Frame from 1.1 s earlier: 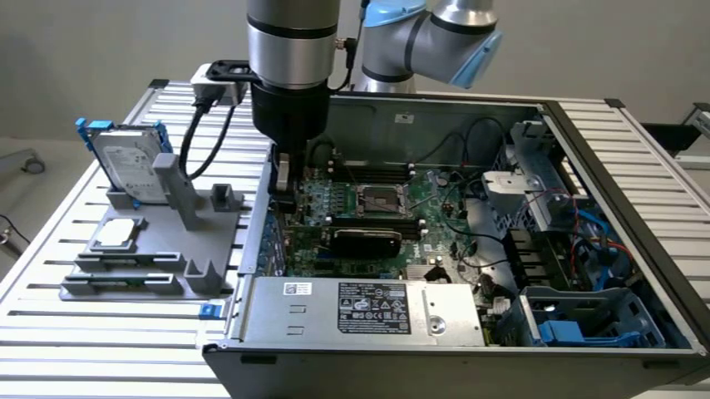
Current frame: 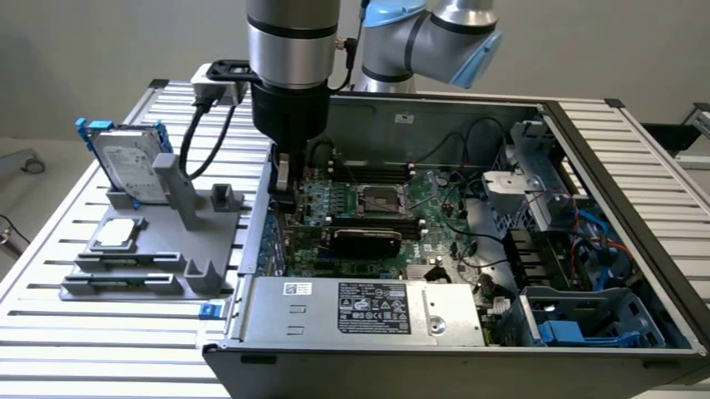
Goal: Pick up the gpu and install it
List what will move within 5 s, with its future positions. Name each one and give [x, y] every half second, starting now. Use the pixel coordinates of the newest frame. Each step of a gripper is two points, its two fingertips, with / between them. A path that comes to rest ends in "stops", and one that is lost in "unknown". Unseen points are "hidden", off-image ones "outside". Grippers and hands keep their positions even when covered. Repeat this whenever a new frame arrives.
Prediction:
gripper: [289, 209]/[288, 210] [289, 210]/[288, 210] [289, 209]/[289, 210] [290, 209]/[290, 209] [296, 209]/[296, 209] [304, 209]/[304, 209] [317, 209]/[317, 209] [331, 209]/[331, 209] [343, 209]/[343, 210] stops

